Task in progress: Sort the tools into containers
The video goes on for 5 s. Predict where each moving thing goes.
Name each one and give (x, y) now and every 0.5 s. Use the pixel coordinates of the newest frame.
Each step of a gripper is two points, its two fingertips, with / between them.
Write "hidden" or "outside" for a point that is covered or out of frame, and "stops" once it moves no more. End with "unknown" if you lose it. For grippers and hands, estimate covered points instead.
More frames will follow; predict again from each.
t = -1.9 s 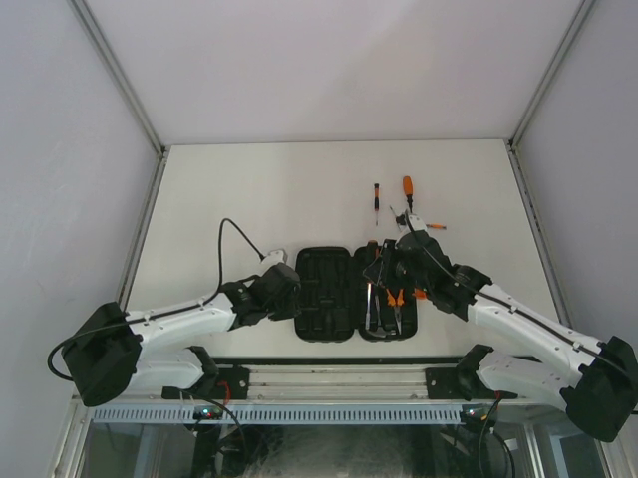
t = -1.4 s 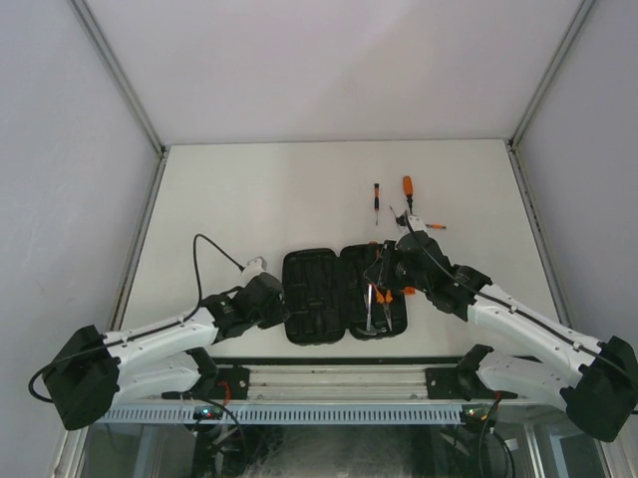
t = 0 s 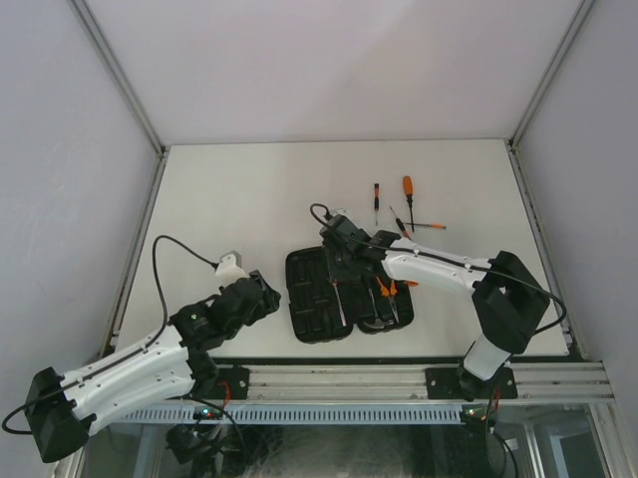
robot's left gripper: (261, 301)/(278, 294) (262, 301)/(278, 294) (262, 301)/(278, 294) (263, 301)/(279, 295) (263, 301)/(279, 295) (263, 302)/(279, 295) (263, 302)/(279, 295) (264, 303)/(282, 298) (274, 277)/(288, 273) (285, 267)/(294, 265) (288, 269)/(292, 268)
robot's right gripper: (330, 275)/(335, 274) (330, 277)/(334, 276) (331, 278)/(335, 277) (331, 278)/(338, 277) (330, 275)/(336, 274) (329, 271)/(334, 271) (327, 269)/(337, 268) (325, 265)/(339, 262) (341, 277)/(351, 275) (334, 284)/(343, 282) (340, 287)/(349, 285)

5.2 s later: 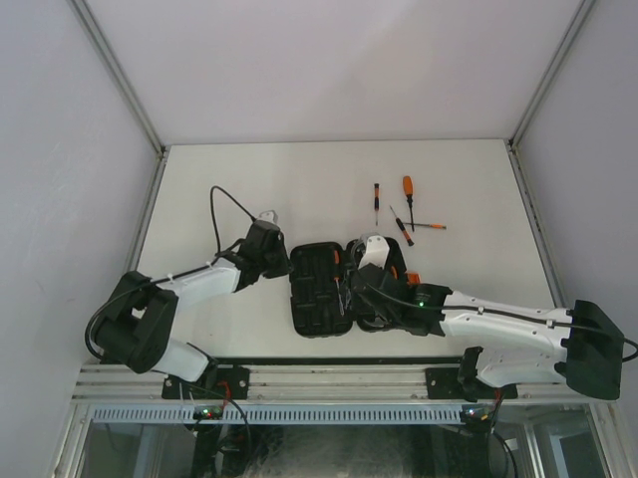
long screwdriver with orange and black handle: (338, 280) (336, 284) (333, 288) stops
robot's left gripper: (291, 266)/(291, 266) (287, 276)/(287, 276) (265, 294)/(276, 288) (256, 270)/(274, 263) (259, 266)/(280, 261) (260, 270)/(281, 264) (262, 270)/(283, 265) (264, 276)/(284, 271) (276, 272)/(294, 269) (308, 267)/(322, 265) (322, 282)/(330, 281)
robot's right gripper: (341, 289)/(350, 287) (346, 292)/(355, 291) (346, 294)/(356, 292) (344, 299)/(354, 297) (337, 310)/(345, 308) (338, 315)/(344, 313) (341, 315)/(344, 314) (340, 313)/(343, 312) (333, 300)/(344, 297) (352, 301)/(363, 299) (357, 301)/(366, 300)

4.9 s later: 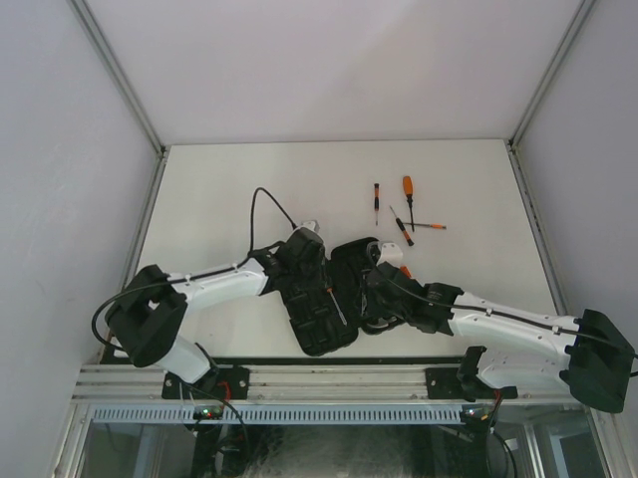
robot's left gripper: (321, 283)/(330, 282) (323, 280)/(330, 280) (323, 280)/(328, 279) (325, 277)/(329, 277) (327, 276)/(330, 275) (329, 274)/(332, 273) (330, 272)/(333, 271) (330, 270)/(332, 270) (329, 270)/(331, 270) (329, 269)/(331, 269) (323, 277)/(325, 277)
robot's right gripper: (358, 301)/(367, 300) (354, 301)/(361, 300) (349, 305)/(356, 304) (345, 313)/(349, 312) (342, 314)/(345, 314) (341, 312)/(342, 312) (338, 312)/(339, 311) (335, 312)/(336, 312) (334, 314)/(335, 314) (333, 314)/(333, 314) (338, 318)/(338, 318)

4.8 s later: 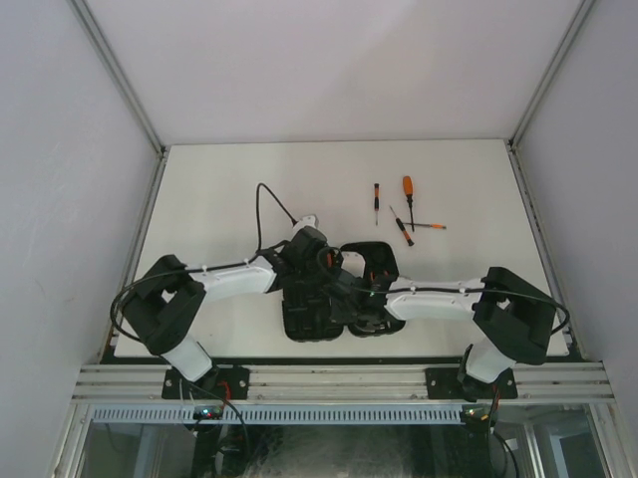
long screwdriver with orange and black handle: (330, 285) (327, 297) stops
robot's left gripper: (325, 274)/(327, 273) (320, 288)/(322, 288) (308, 295)/(309, 295) (300, 277)/(305, 276) (303, 271)/(310, 270) (311, 271)/(319, 271) (314, 275)/(322, 274) stops
robot's right gripper: (335, 315)/(336, 315) (344, 326)/(344, 326) (349, 328)/(357, 326) (350, 312)/(362, 309) (355, 308)/(367, 306) (356, 313)/(367, 311) (355, 315)/(365, 313) (351, 317)/(359, 316) (346, 323)/(351, 322) stops

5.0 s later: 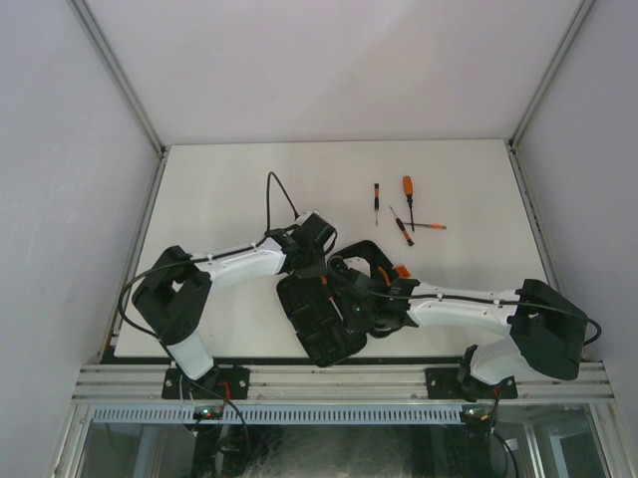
black tool case: (344, 303) (345, 302) (347, 301) (349, 300) (348, 300) (347, 299) (355, 303) (358, 304) (361, 304) stops
long screwdriver with orange and black handle: (331, 300) (333, 298) (334, 296) (334, 294) (335, 292) (335, 292) (343, 297) (345, 298) (348, 300) stops
robot's left gripper: (316, 273)/(322, 273) (318, 272)/(322, 272) (322, 269)/(325, 269) (328, 265)/(330, 265) (330, 264)/(332, 264) (331, 263)/(333, 263) (330, 270)/(330, 270) (316, 284)/(316, 284) (311, 279)/(313, 279) (315, 268)/(317, 267) (280, 231)/(287, 229)
robot's right gripper: (348, 323)/(348, 323) (350, 322)/(351, 322) (349, 323)/(349, 323) (346, 326)/(346, 326) (342, 326)/(342, 326) (340, 323)/(341, 323) (356, 326)/(358, 326) (369, 321)/(382, 318) (372, 298)/(382, 296) (380, 290)/(391, 286) (391, 271)/(421, 264)

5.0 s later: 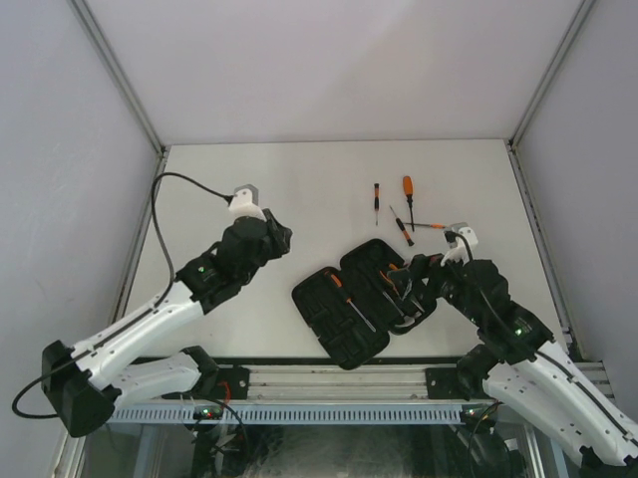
robot's left gripper: (283, 232)/(289, 230) (248, 234)/(278, 226) (275, 235)/(275, 235) (290, 253)/(290, 253) (326, 264)/(326, 264) (326, 275)/(332, 274) stops
robot's right gripper: (390, 272)/(420, 265) (390, 270)/(420, 262) (387, 282)/(387, 282) (374, 302)/(374, 302) (372, 308)/(372, 308) (372, 311)/(372, 311) (371, 312)/(371, 312) (369, 311)/(370, 311) (369, 319)/(369, 319) stops

